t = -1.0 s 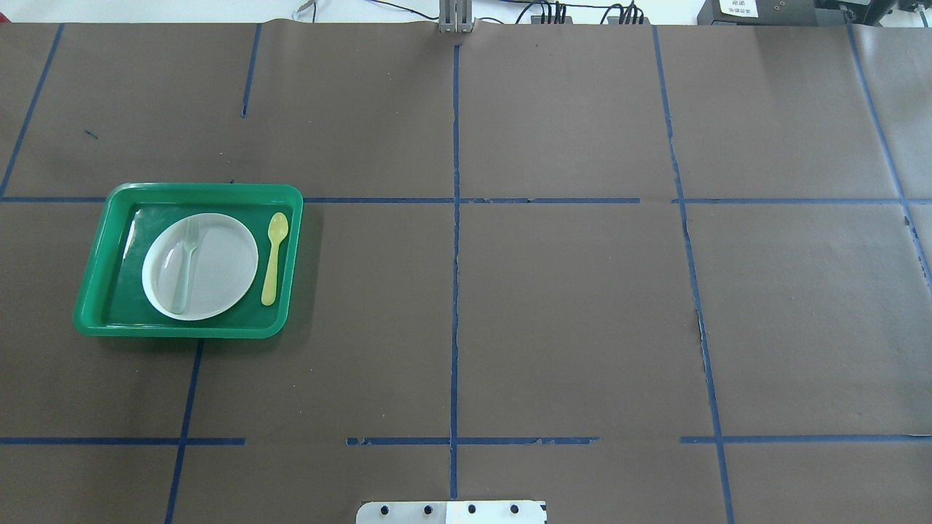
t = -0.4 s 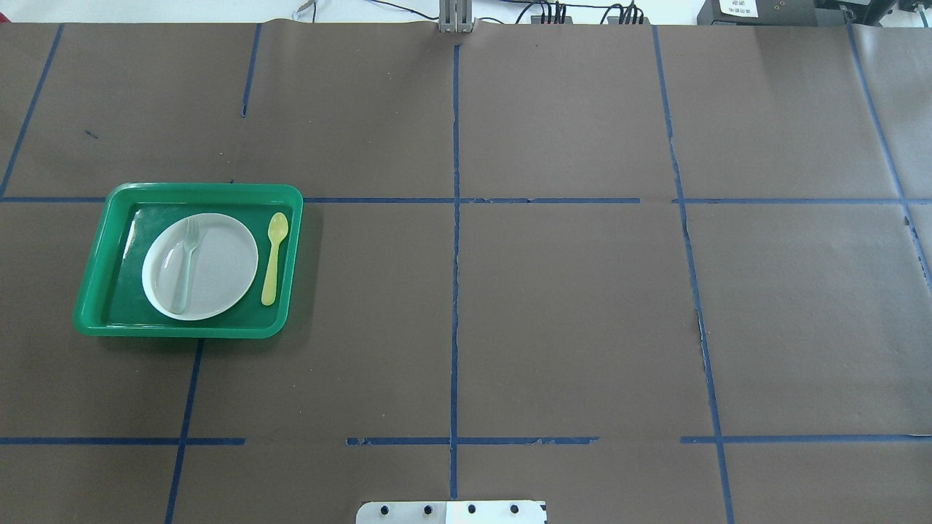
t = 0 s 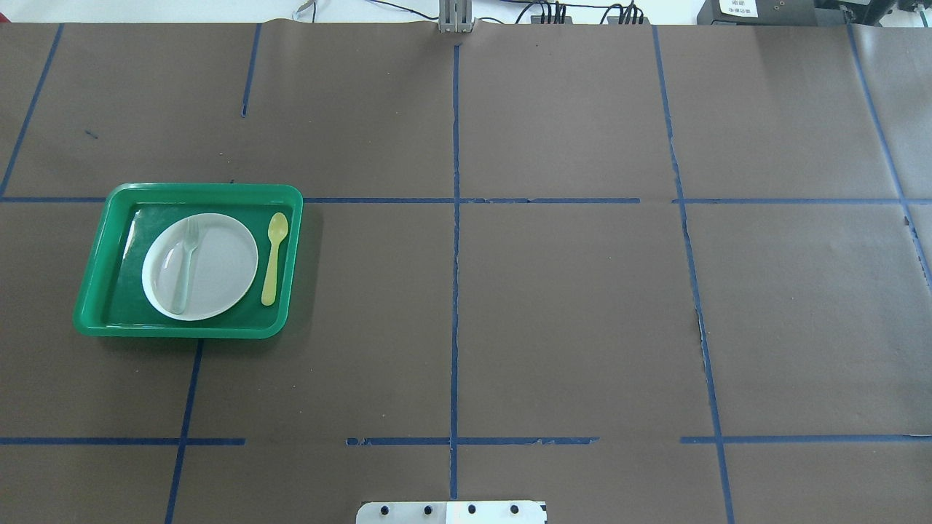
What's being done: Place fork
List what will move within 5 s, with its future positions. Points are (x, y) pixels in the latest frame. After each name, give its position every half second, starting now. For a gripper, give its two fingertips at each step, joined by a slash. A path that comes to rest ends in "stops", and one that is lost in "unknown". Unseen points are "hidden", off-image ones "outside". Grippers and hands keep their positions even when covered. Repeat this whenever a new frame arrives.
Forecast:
pale green plastic fork: (186, 265) (186, 265) (186, 265) (186, 265) (186, 265) (186, 264) (179, 248) (147, 228) (126, 228) (127, 233) (135, 238)
robot's left gripper: outside (72, 206)/(127, 211) (137, 251)/(190, 254) (154, 273)/(204, 277) (161, 280)/(207, 284) (178, 284)/(196, 285) (184, 277)/(190, 278) (146, 247)/(151, 247) (123, 253)/(128, 253) (124, 255)/(130, 255) (129, 261)/(135, 261)

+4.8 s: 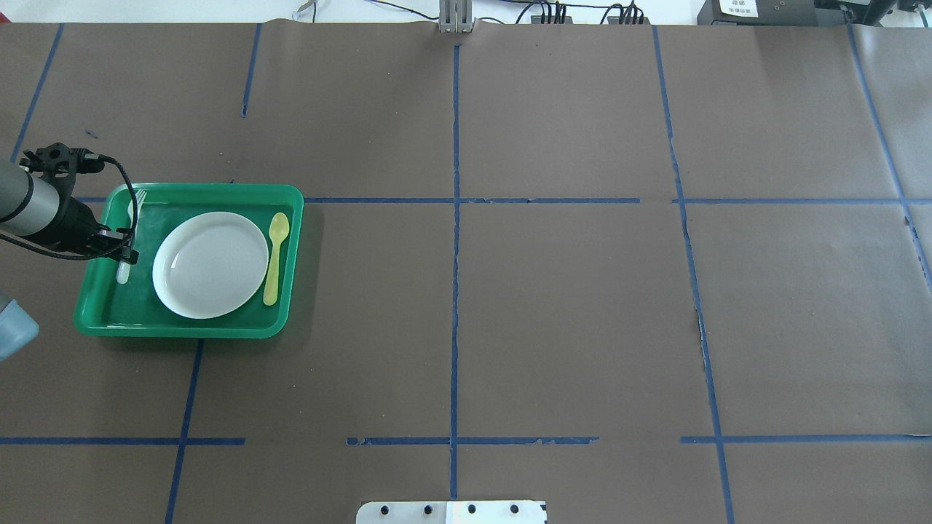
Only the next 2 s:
pale green plastic fork: (130, 236) (145, 242) (156, 247) stops
robot's left gripper: (128, 258)/(133, 259) (115, 262)/(144, 263) (60, 244)/(114, 245) outside outside

